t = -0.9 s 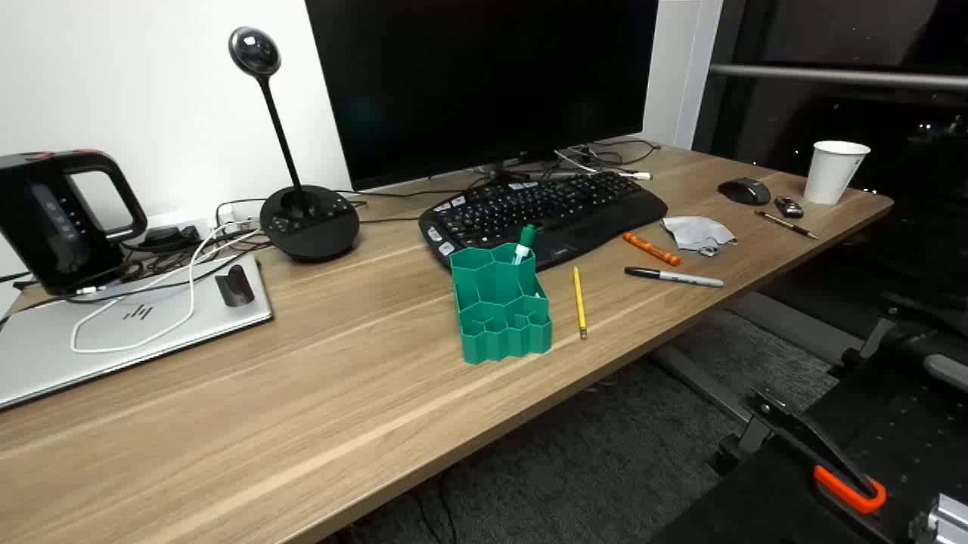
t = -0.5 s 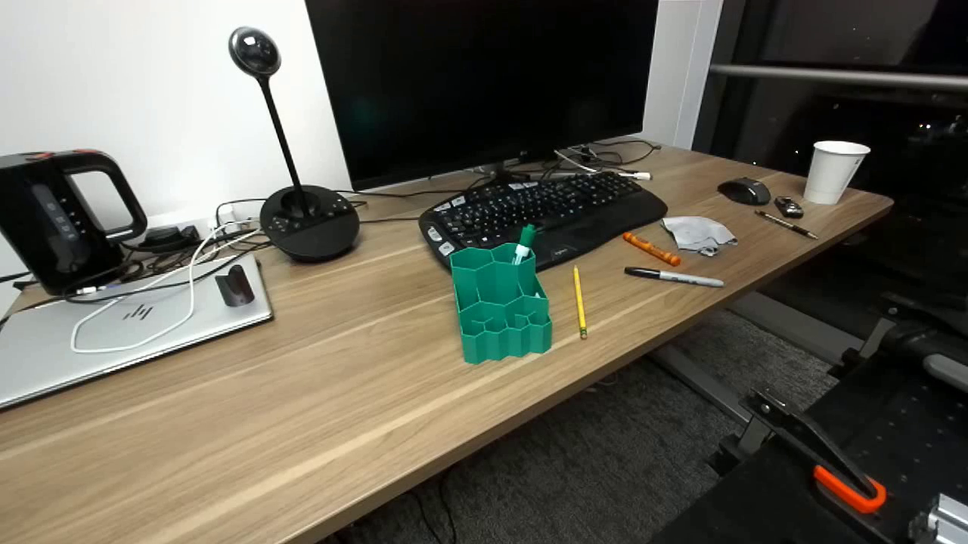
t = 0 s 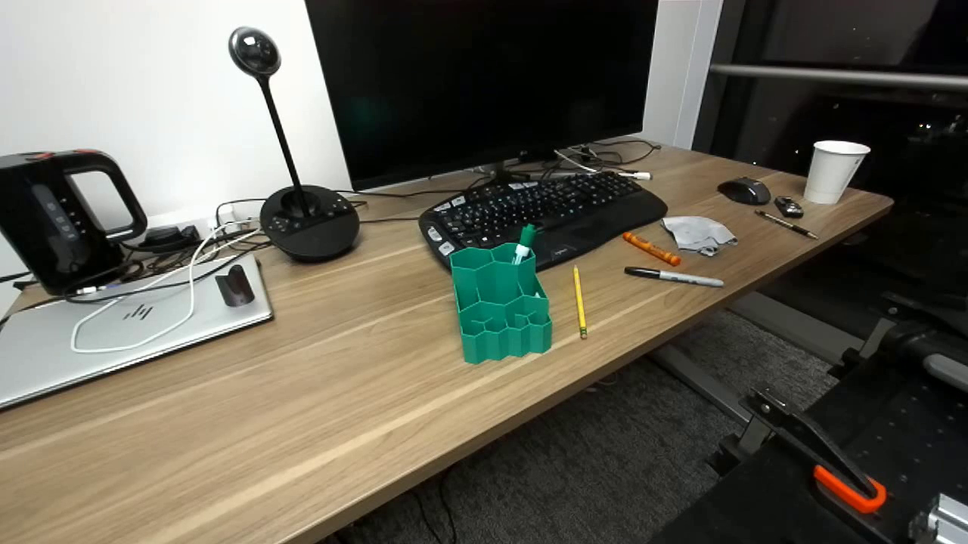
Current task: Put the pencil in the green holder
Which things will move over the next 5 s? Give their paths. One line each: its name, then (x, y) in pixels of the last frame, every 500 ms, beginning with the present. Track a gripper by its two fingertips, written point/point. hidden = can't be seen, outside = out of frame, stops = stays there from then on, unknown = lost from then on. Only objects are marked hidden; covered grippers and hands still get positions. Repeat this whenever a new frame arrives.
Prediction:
yellow pencil: (579, 302) (579, 302) (579, 302) (579, 302) (579, 302) (579, 302) (579, 302) (582, 301) (594, 295) (613, 250) (603, 186)
gripper: outside (804, 88)/(722, 88) (706, 189)/(633, 186) (663, 238)/(595, 236) (639, 266)/(575, 264) (623, 286)/(562, 284) (601, 292)/(558, 291) (592, 291)/(582, 291) (595, 294)/(584, 294) (629, 245)/(615, 247) (575, 149)/(560, 149)

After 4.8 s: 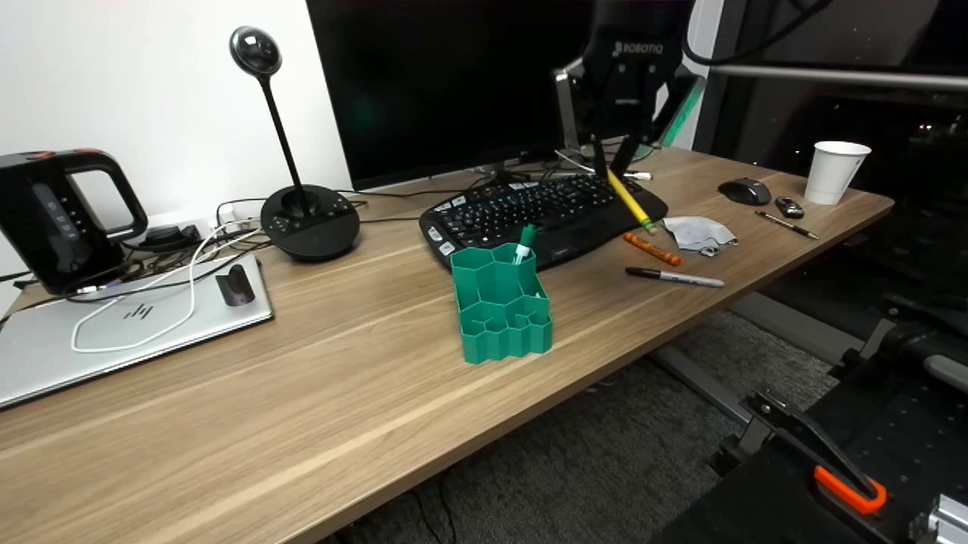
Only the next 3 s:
yellow pencil: (628, 198) (565, 169) (502, 140) (460, 135) (501, 231) (511, 247) (512, 249)
green-capped marker: (517, 261) (517, 261) (517, 261) (520, 263) (535, 274) stops
gripper: (614, 177)/(599, 177) (530, 137)/(516, 137) (497, 106)/(486, 107) (439, 106)/(428, 107) (499, 226)/(489, 230) (515, 237)/(493, 247) (540, 236)/(488, 263)

